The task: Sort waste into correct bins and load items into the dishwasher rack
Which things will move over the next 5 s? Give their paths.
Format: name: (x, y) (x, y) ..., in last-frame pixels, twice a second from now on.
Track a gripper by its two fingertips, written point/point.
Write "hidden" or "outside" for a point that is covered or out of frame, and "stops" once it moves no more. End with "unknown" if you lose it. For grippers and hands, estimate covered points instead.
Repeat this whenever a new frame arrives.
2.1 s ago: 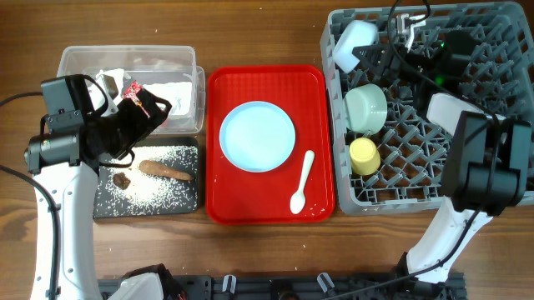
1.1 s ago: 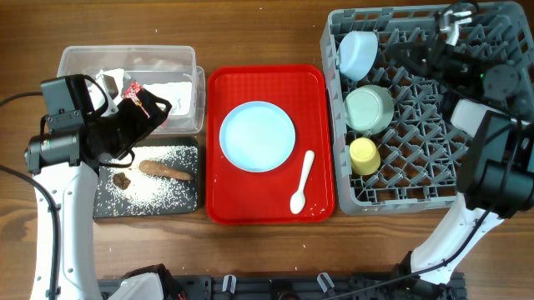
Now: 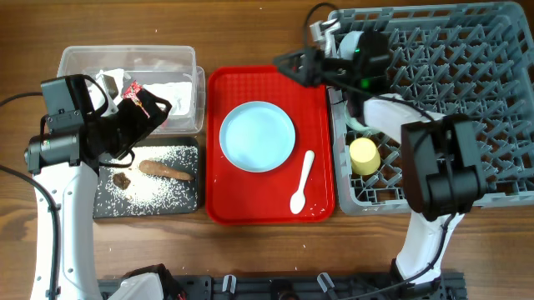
light blue plate: (257, 137) (257, 137) (257, 137) (257, 137) (258, 138) (264, 140) (263, 135) (262, 115) (369, 59) (476, 62) (443, 77)
robot's right gripper: (271, 64)/(276, 69) (238, 117)/(261, 116) (255, 140)/(290, 131) (266, 151)/(299, 143) (294, 149)/(307, 147) (294, 139)/(305, 138) (298, 135)/(299, 135) (297, 114)/(297, 114) (440, 37)/(441, 37) (500, 47)/(501, 47) (454, 52)/(454, 52)

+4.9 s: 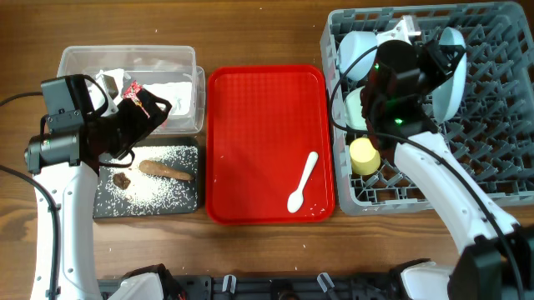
light blue plate: (449, 74) (430, 82) (431, 72) stops
white plastic spoon: (302, 182) (302, 182) (302, 182) (302, 182) (302, 182) hidden hidden hidden (309, 176) (349, 146) (386, 118)
robot's right gripper: (461, 50)/(462, 50) (437, 61)/(438, 61) (421, 72)/(445, 50) (302, 95)/(322, 76) (218, 190)/(258, 169) (278, 187)/(284, 187) (294, 193)/(304, 196) (291, 195)/(299, 199) (292, 195)/(294, 196) (299, 172)/(301, 171) (388, 143)/(390, 143)

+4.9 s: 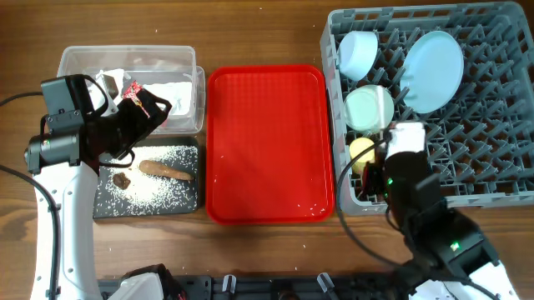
white plastic spoon: (382, 122) (402, 102) hidden hidden hidden hidden (390, 137) stops
robot's right gripper: (377, 147)/(379, 146) (403, 121)/(405, 121) (397, 117)/(413, 118) (361, 113)/(399, 113) (354, 118)/(389, 122) (368, 116)/(408, 115) (409, 169)/(465, 156) (407, 157)/(462, 143) (373, 153)/(417, 143) (364, 160)/(410, 147) (373, 155)/(419, 149)

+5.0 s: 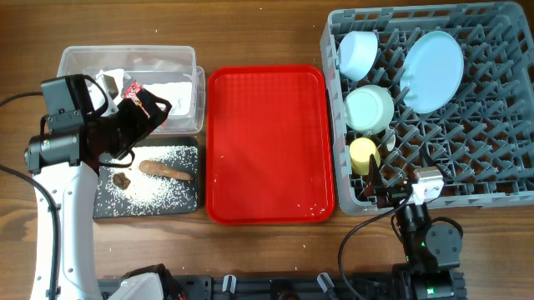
robot's left gripper: (141, 131)/(169, 105) (141, 131)/(169, 105) (153, 128)/(185, 106) (189, 136)/(228, 134) (185, 172)/(223, 174) (181, 144)/(217, 160) (161, 146)/(199, 158) (147, 159)/(189, 159) (142, 156)/(188, 162) stops

